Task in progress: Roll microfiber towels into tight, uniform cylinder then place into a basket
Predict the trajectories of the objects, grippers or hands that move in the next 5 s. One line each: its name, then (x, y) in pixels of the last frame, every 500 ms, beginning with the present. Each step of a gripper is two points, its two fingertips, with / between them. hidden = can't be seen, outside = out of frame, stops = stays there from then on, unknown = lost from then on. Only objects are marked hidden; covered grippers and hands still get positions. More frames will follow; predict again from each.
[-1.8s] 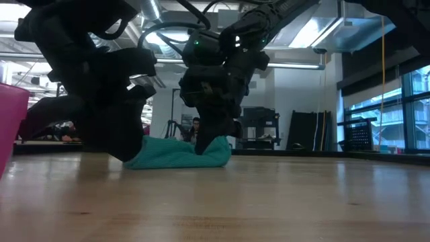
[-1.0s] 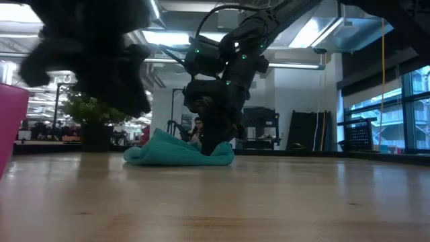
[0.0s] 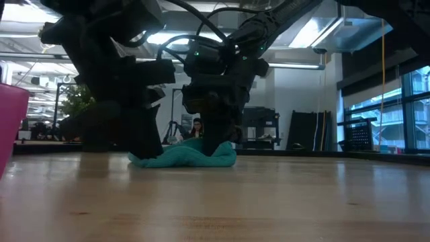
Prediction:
teal microfiber towel: (183, 154) (182, 154) (181, 155) (179, 156) (176, 157) (176, 158) (187, 157) (189, 147) (188, 136) (192, 144) (189, 145)
robot's left gripper: (155, 163)/(149, 169) (151, 166)/(145, 172) (144, 169)/(136, 176) (136, 173)/(129, 178) (137, 173)/(130, 177) (137, 173)/(131, 177) (137, 134)/(132, 137) (141, 138)/(137, 141) (140, 159)/(134, 163) (148, 127)/(144, 131) (157, 151)/(151, 154)
robot's right gripper: (207, 162)/(208, 164) (208, 148)/(211, 153) (230, 132)/(228, 133) (215, 150)/(210, 145) (218, 167)/(215, 161) (222, 174)/(221, 174) (236, 170)/(236, 170) (236, 138)/(236, 139) (235, 109)/(235, 110) (240, 124)/(240, 125) (235, 124)/(235, 124)

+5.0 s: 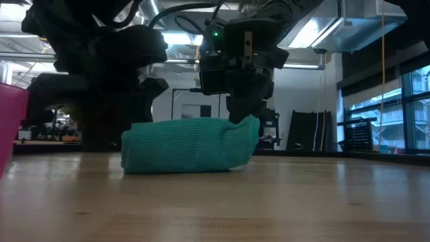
teal microfiber towel: (189, 145) (187, 146) (185, 147) (182, 147) (180, 148) (183, 152) (186, 158) stops
robot's left gripper: (157, 151)/(151, 154) (160, 167)/(153, 171) (158, 169)/(151, 174) (148, 137)/(141, 140) (157, 76)/(153, 77) (163, 158)/(159, 162) (156, 172)/(152, 176) stops
robot's right gripper: (235, 124)/(235, 124) (224, 118)/(224, 119) (224, 152)/(224, 152) (223, 159)/(223, 160) (223, 160)/(223, 161) (223, 161)/(223, 162) (219, 158)/(220, 159) (215, 146)/(219, 156) (216, 116)/(219, 129) (226, 125)/(221, 133) (218, 158)/(214, 159)

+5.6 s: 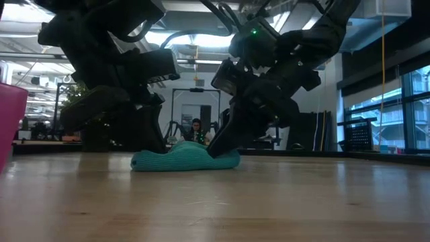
teal microfiber towel: (185, 158) (185, 158) (184, 158) (180, 159) (178, 159) (178, 158) (178, 157) (177, 156) (176, 153) (177, 152) (173, 151)
robot's left gripper: (156, 173)/(153, 177) (157, 172)/(154, 176) (160, 164)/(157, 168) (161, 155)/(153, 163) (166, 133)/(157, 137) (176, 135)/(183, 132) (184, 164)/(197, 167) (181, 164)/(190, 171) (181, 168)/(184, 171) (180, 170)/(181, 171) (180, 171)/(180, 172)
robot's right gripper: (211, 156)/(207, 156) (210, 155)/(207, 156) (210, 155)/(207, 155) (209, 154)/(206, 155) (209, 154)/(206, 155) (210, 154)/(206, 155) (209, 154)/(206, 155) (209, 154)/(206, 155) (209, 154)/(206, 155) (207, 152)/(205, 154) (200, 144)/(197, 145)

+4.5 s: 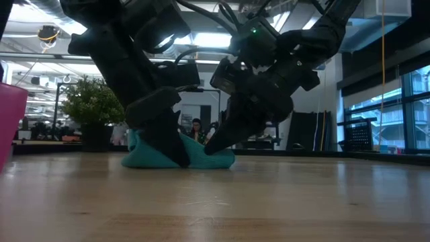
teal microfiber towel: (177, 152) (173, 151) (142, 116) hidden hidden hidden hidden hidden hidden hidden hidden
robot's left gripper: (180, 170)/(181, 171) (180, 171)/(180, 172) (151, 142)/(151, 142) (106, 78)/(105, 78) outside outside outside outside outside outside outside
robot's right gripper: (207, 152)/(205, 154) (200, 144)/(197, 145) (213, 96)/(205, 100) (248, 22)/(232, 33) outside outside stops

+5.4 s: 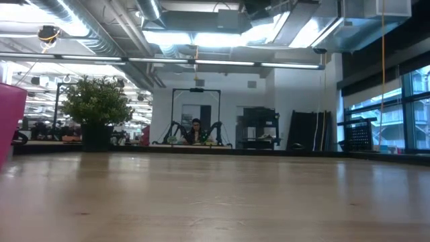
robot's left gripper: outside outside outside outside outside outside outside outside (70, 5)/outside (93, 14)/outside (107, 54)/(69, 30)
robot's right gripper: outside outside outside outside outside outside outside outside outside outside (354, 15)/(332, 31)

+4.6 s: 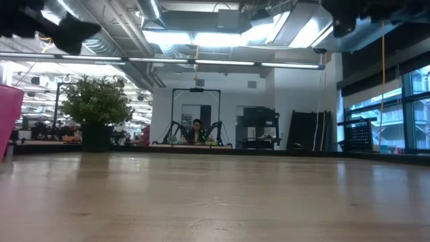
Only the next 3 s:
robot's left gripper: (98, 23)/outside (107, 60)/(69, 39) (107, 62)/(70, 42) (107, 64)/(68, 54) stops
robot's right gripper: outside/(320, 0) (358, 21)/(335, 36) (376, 38)/(350, 51) (367, 38)/(344, 51) stops

